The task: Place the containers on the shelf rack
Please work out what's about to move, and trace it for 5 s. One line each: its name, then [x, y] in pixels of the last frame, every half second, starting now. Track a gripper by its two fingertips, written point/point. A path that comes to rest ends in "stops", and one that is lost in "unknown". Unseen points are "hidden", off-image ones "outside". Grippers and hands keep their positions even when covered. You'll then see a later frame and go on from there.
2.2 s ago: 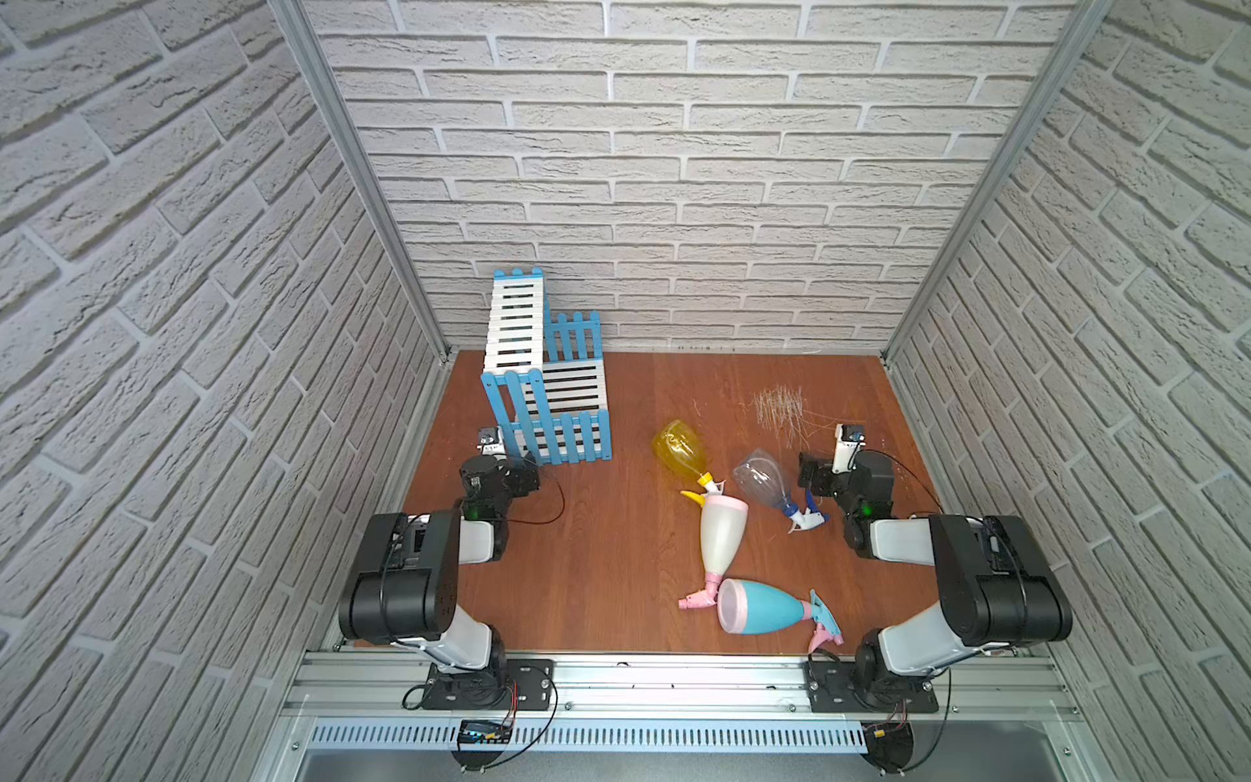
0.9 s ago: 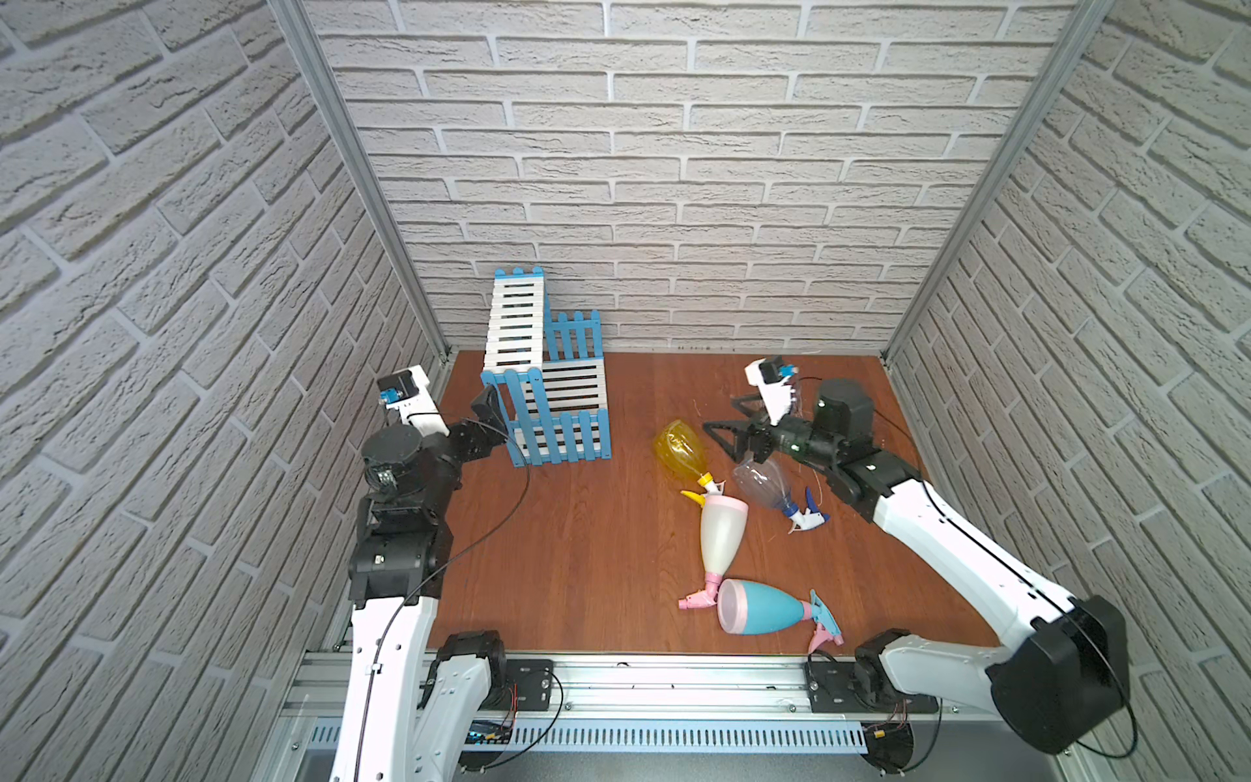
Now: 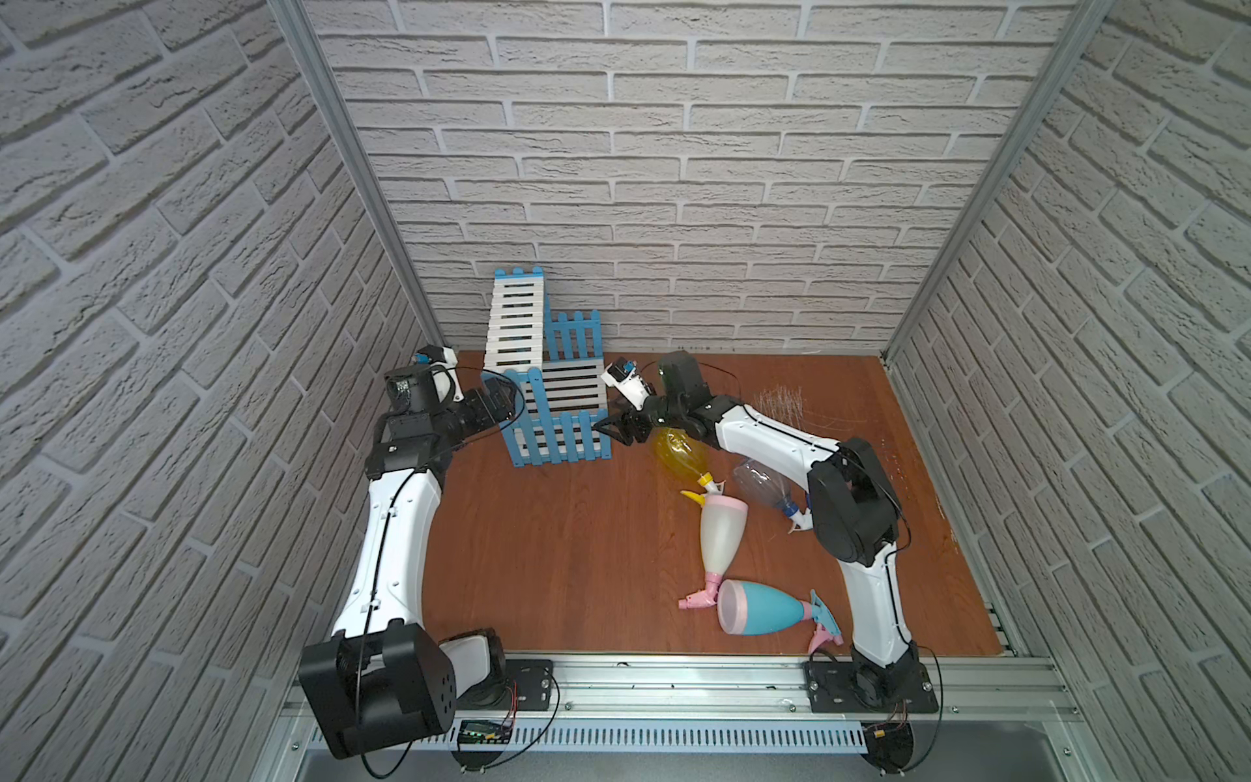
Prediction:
blue and white shelf rack: [545, 377] [557, 380] [577, 383] [635, 383] [642, 388] stops
robot's left gripper: [471, 406]/[513, 387] [475, 400]/[515, 382] [488, 397]/[526, 380] [517, 397]/[553, 383] [522, 401]/[557, 388] [523, 400]/[559, 389] [505, 400]/[550, 396] [594, 425]/[637, 452] [659, 456]/[693, 492] stops
robot's right gripper: [595, 427]/[609, 404] [590, 423]/[594, 415] [598, 442]/[602, 436] [608, 442]/[615, 438] [589, 451]/[596, 448] [564, 468]/[596, 457] [563, 465]/[611, 440] [689, 448]/[746, 444] [756, 517]/[803, 540] [722, 524]/[764, 550] [720, 525]/[754, 547]

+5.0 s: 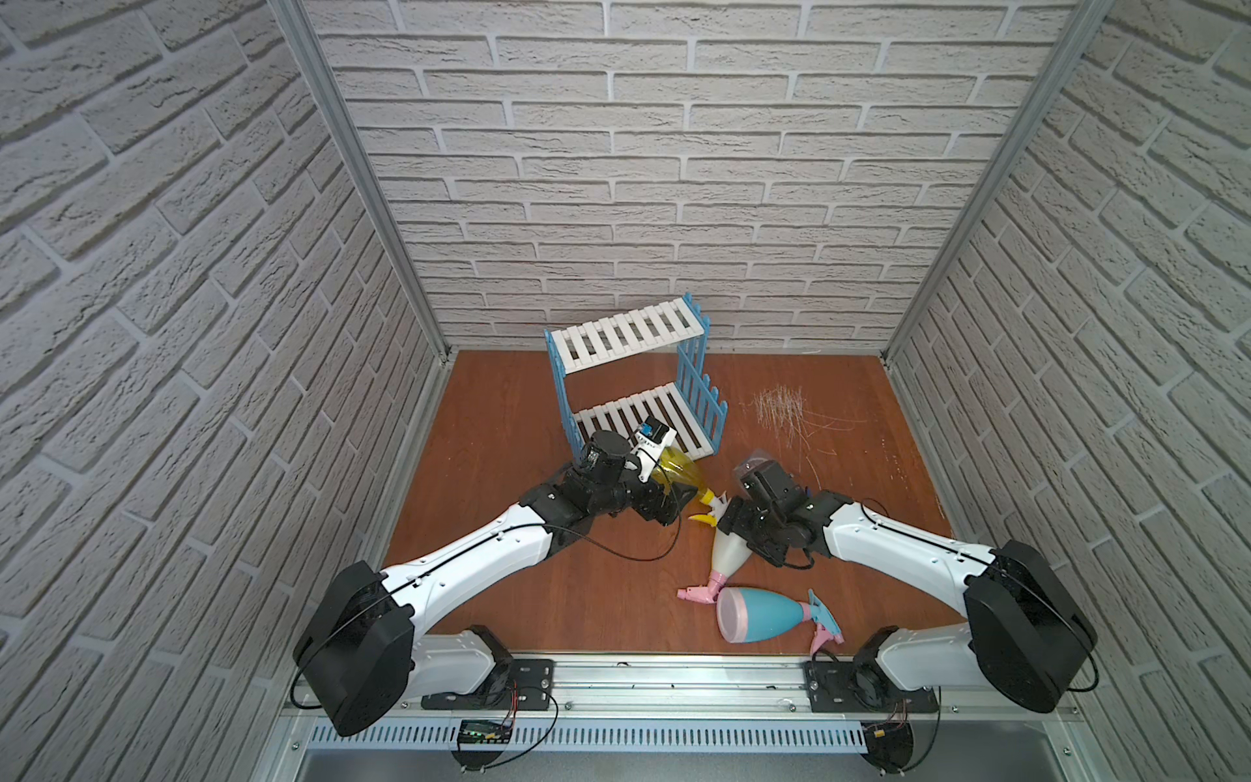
white spray bottle with pink nozzle: [729, 549] [720, 527] [706, 493] [708, 489] [710, 489] [704, 486] [683, 468] [656, 451] [646, 444] stops
robot's left gripper: [659, 463]/[696, 492] [647, 480]/[684, 490] [653, 511]/[681, 506] [659, 528]/[673, 524] [664, 533]/[670, 532] [665, 533]/[670, 532] [654, 514]/[660, 510] [634, 495]/[639, 487] [628, 483]/[632, 474] stops
robot's right gripper: [720, 525]/[754, 547] [724, 508]/[751, 530] [706, 469]/[728, 495] [709, 464]/[729, 491] [709, 464]/[729, 491] [706, 461]/[732, 496] [731, 452]/[764, 477] [690, 503]/[715, 472] [655, 519]/[670, 484] [644, 499]/[656, 473] [644, 487]/[654, 468]

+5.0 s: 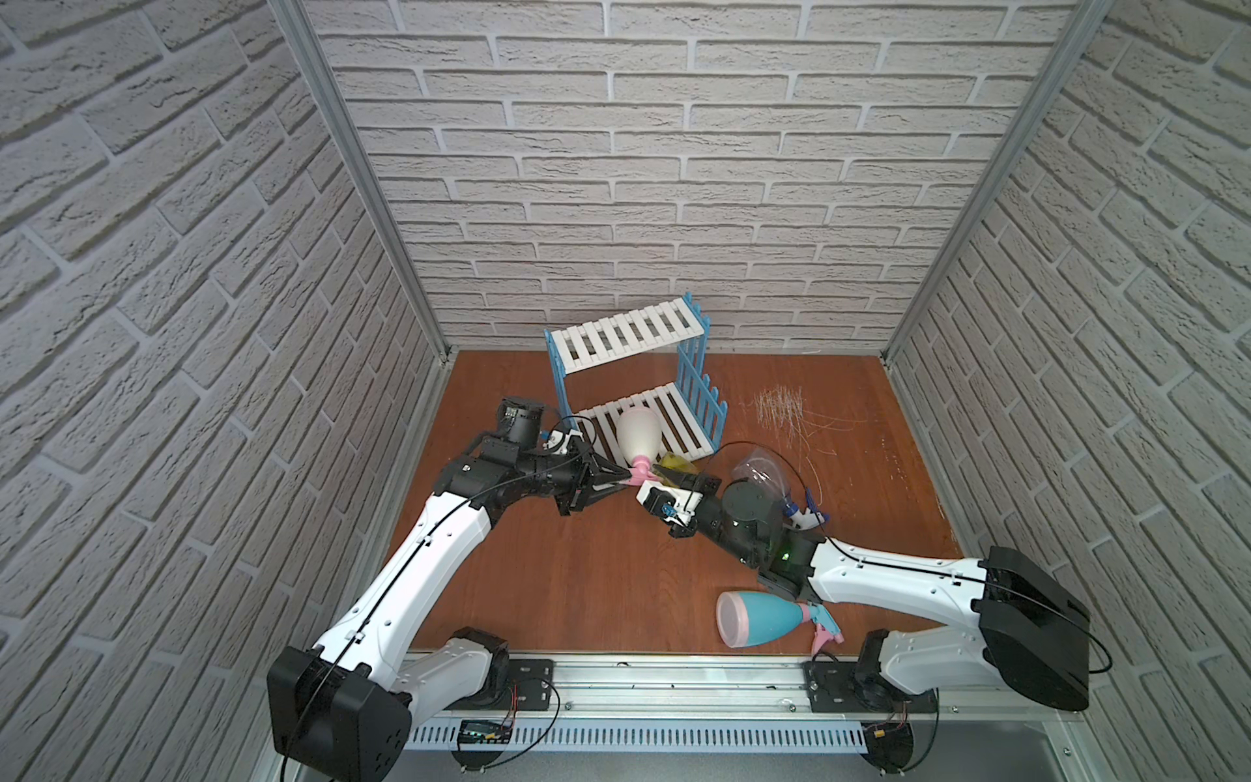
white spray bottle with pink nozzle: [639, 444] [638, 449] [652, 442] [664, 378] [670, 313] [681, 299] [683, 300] [684, 303] [684, 305] [679, 289] [675, 282]
robot's left gripper: [625, 484]/[629, 475] [626, 483]/[630, 472] [583, 473]/[604, 433] [523, 428]/[569, 420] [513, 430]/[563, 434] [563, 400]/[609, 425] [619, 321]/[659, 353] [655, 293]/[689, 330] [673, 301]/[699, 335] [674, 303]/[697, 329] [663, 278]/[688, 298]
robot's right gripper: [644, 487]/[653, 468] [646, 482]/[650, 473] [669, 490]/[674, 480] [685, 360]/[694, 353] [689, 293]/[699, 288] [704, 281]/[713, 279] [695, 285]/[704, 283] [702, 284]/[710, 282] [702, 287]/[711, 285] [684, 291]/[733, 278] [733, 310]/[790, 296]

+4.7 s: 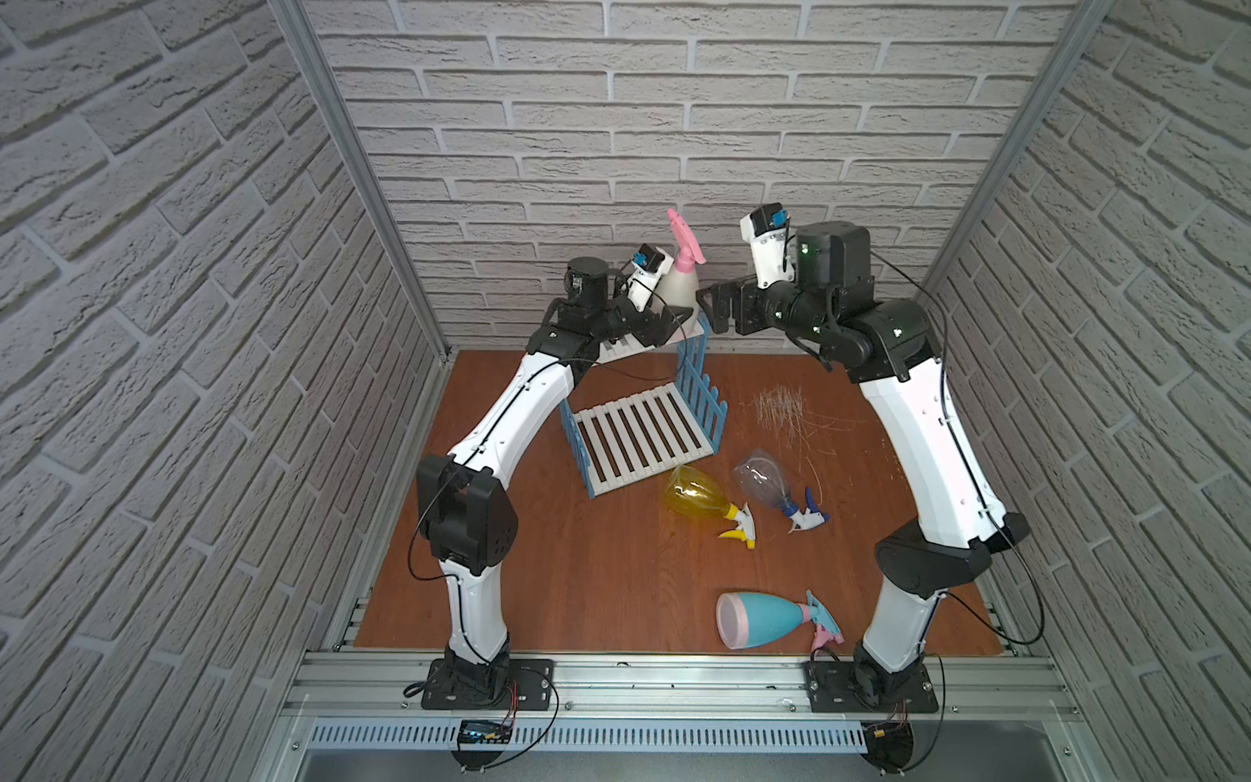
robot's left gripper: [667, 288]/[692, 312] [665, 288]/[689, 305] [666, 289]/[690, 307] [662, 285]/[689, 305] [658, 284]/[690, 308] [656, 296]/[688, 320] [634, 311]/[668, 334] [616, 318]/[658, 348] [590, 452]/[629, 476] [559, 457]/[601, 471] [560, 454]/[602, 465]
robot's right gripper: [699, 294]/[751, 281] [749, 330]/[807, 316] [762, 359]/[820, 345] [760, 368]/[818, 355] [761, 373]/[818, 361] [763, 379]/[820, 367] [767, 386]/[823, 374] [770, 419]/[825, 415] [763, 486]/[810, 497] [747, 481]/[791, 482] [746, 487]/[788, 481]

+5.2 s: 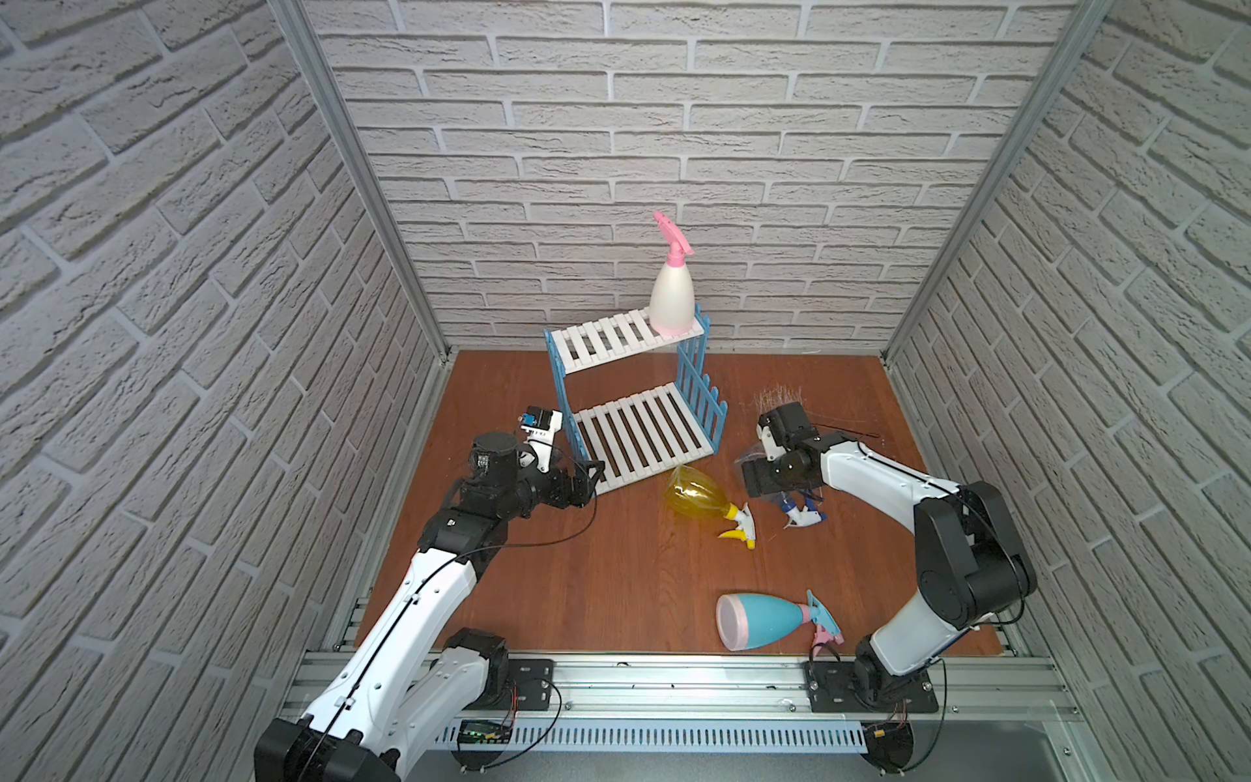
clear spray bottle with blue and white nozzle: [770, 483] [768, 479] [766, 468] [723, 470] [708, 471] [706, 471] [706, 471] [694, 435] [670, 374] [655, 334] [659, 334]
robot's left gripper: [560, 455]/[602, 465] [562, 447]/[604, 453] [607, 437]/[652, 442] [655, 450]/[693, 447] [668, 451]/[704, 447] [676, 451]/[707, 447] [680, 450]/[707, 446] [659, 429]/[682, 420] [634, 382]/[645, 370] [626, 350]/[629, 341] [628, 349]/[631, 341]
robot's right gripper: [747, 484]/[787, 477] [748, 481]/[782, 472] [755, 470]/[789, 458] [706, 476]/[735, 454] [696, 479]/[724, 454] [691, 479]/[719, 453] [688, 480]/[725, 446] [712, 438]/[756, 415] [740, 365]/[755, 379] [723, 326]/[717, 343] [722, 320]/[714, 330]

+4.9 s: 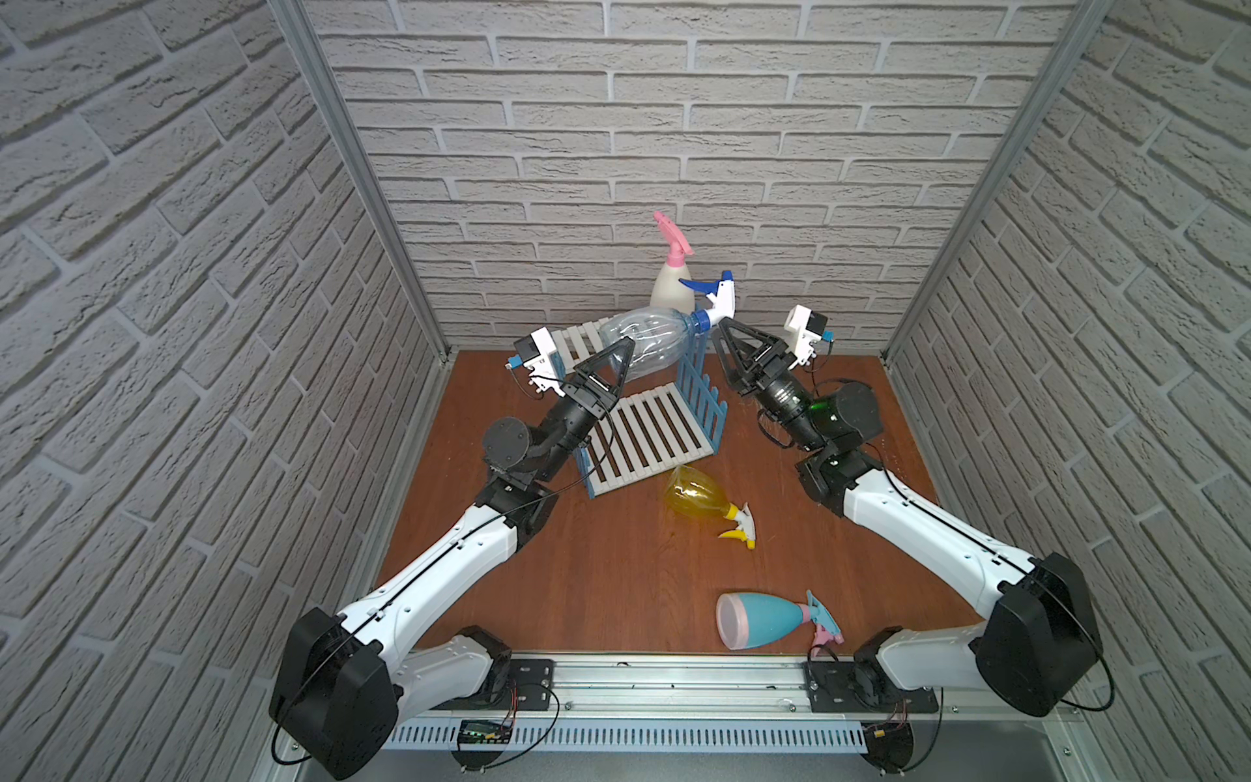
clear spray bottle with blue and white nozzle: [659, 334] [659, 334] [663, 332] [688, 334] [665, 333] [600, 337] [593, 328] [591, 316] [591, 309] [587, 306] [582, 303]
robot's left gripper: [628, 349]/[631, 341] [629, 348]/[630, 340] [628, 352]/[633, 341] [557, 361]/[576, 348] [507, 405]/[554, 401] [502, 442]/[553, 446] [512, 446]/[561, 455] stops
robot's right gripper: [721, 322]/[713, 332] [722, 318]/[719, 321] [726, 316]/[723, 320] [762, 325]/[764, 327] [689, 287]/[699, 284] [597, 303]/[607, 298] [587, 298]/[597, 294] [589, 287]/[599, 283] [589, 283]/[598, 279] stops

